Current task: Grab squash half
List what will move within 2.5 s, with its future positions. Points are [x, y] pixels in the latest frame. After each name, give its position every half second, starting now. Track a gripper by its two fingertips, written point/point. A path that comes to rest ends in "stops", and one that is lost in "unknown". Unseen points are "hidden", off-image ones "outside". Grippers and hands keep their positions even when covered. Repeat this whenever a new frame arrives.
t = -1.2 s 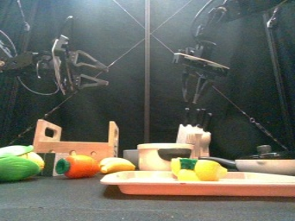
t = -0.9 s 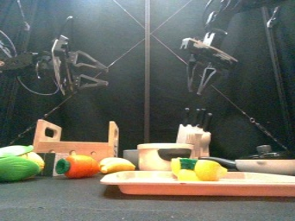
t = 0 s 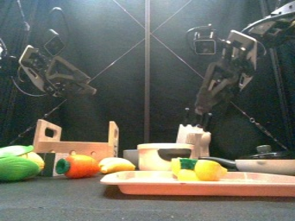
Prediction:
left gripper: [90, 79]/[96, 91] [88, 82]/[94, 93] [87, 83]/[94, 95] stops
right gripper: [197, 111]/[200, 114] [201, 131]/[202, 135] [198, 150]/[199, 155] [196, 156]/[197, 161] [193, 161]/[195, 166] [191, 165]/[194, 171]

